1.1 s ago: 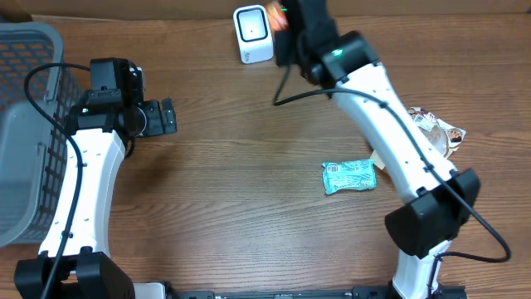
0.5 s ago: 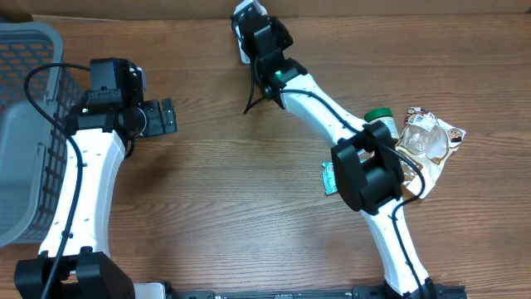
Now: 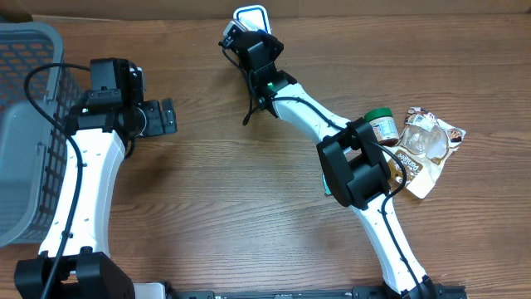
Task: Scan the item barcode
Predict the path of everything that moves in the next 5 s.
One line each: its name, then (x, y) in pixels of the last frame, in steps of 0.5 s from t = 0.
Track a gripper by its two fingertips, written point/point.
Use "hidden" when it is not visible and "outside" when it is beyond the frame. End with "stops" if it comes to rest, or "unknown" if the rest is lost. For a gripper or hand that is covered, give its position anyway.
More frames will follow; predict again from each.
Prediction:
small orange packet: hidden hidden (263, 123) (329, 144) (352, 148) (357, 147) stops
robot's right gripper: (262, 34)/(262, 34) (251, 49)/(251, 49) (268, 107)/(269, 106) (340, 150)/(340, 150) (354, 160)/(373, 162) (325, 166)/(372, 161) (370, 208)/(420, 196) (414, 208)/(470, 196) (375, 168)/(427, 143) (357, 179)/(401, 160) (353, 180)/(394, 163)

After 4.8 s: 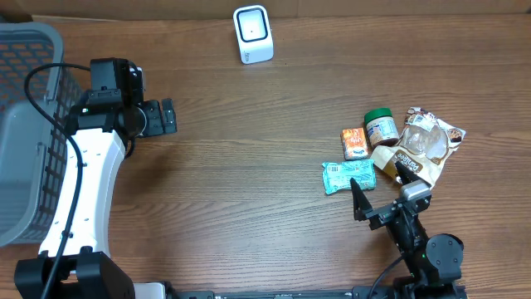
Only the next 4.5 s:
robot's left gripper: (126, 124)/(169, 117) (126, 124)/(169, 117) (126, 124)/(169, 117) (123, 123)/(167, 115) (83, 125)/(142, 119) (119, 149)/(171, 151) (140, 174)/(186, 178) stops

